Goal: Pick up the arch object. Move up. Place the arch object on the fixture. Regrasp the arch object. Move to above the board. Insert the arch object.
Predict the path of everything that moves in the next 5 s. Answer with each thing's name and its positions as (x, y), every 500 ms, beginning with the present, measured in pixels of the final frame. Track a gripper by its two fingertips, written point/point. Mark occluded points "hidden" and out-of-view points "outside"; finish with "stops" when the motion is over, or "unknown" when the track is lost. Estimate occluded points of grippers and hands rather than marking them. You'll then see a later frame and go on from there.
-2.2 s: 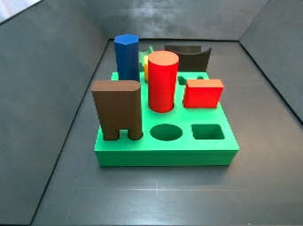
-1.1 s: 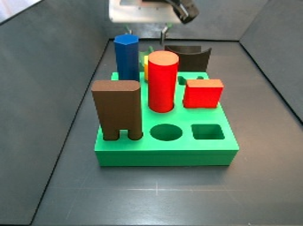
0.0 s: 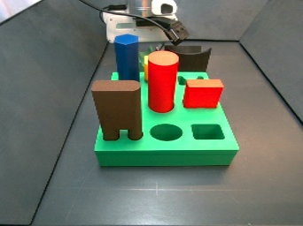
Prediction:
green arch block: (143, 59) (143, 59) (143, 59) (144, 52) (145, 44) (146, 28) (146, 9) (153, 1) (169, 3) (185, 4) (191, 1)
gripper: (156, 61)/(131, 62) (149, 62)/(138, 62) (150, 62)/(139, 63) (150, 61)/(139, 62) (150, 47)/(138, 48) (151, 32)/(139, 33) (151, 11)/(138, 12) (160, 5)/(145, 6) (175, 8)/(160, 10) (190, 10)/(175, 12) (196, 4)/(182, 5)

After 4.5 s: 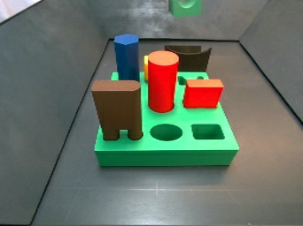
green arch block: (185, 4) (191, 1) (191, 9) (189, 20) (187, 31) (188, 39) (188, 48) stops
gripper: (190, 10)/(175, 12) (196, 4)/(182, 5) (196, 3)/(182, 3) (194, 17)/(181, 17) (192, 41)/(180, 41) (192, 56)/(180, 56) (201, 54)/(174, 53) (205, 35)/(176, 35) (210, 19)/(179, 17) (217, 3)/outside (216, 3)/outside

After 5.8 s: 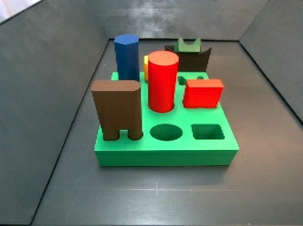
green arch block: (188, 48) (188, 48) (188, 48) (188, 48) (188, 48) (188, 47) (190, 39) (193, 28) hidden hidden hidden
gripper: outside outside outside (207, 7)/(175, 6) (202, 30)/(173, 30) (199, 48)/(172, 48) (195, 47)/(183, 47) (202, 21)/(189, 22) outside outside outside

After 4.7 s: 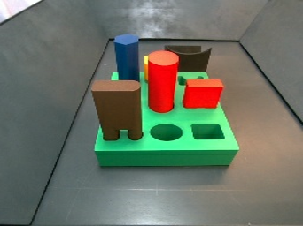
green arch block: hidden hidden (168, 0) (174, 0) (184, 0) (200, 8) (204, 43) (198, 57) (196, 59) stops
gripper: outside outside outside outside outside outside (215, 38)/(195, 37) (209, 53)/(191, 52) (206, 56)/(189, 54) (208, 56)/(191, 54) (209, 56)/(191, 55)

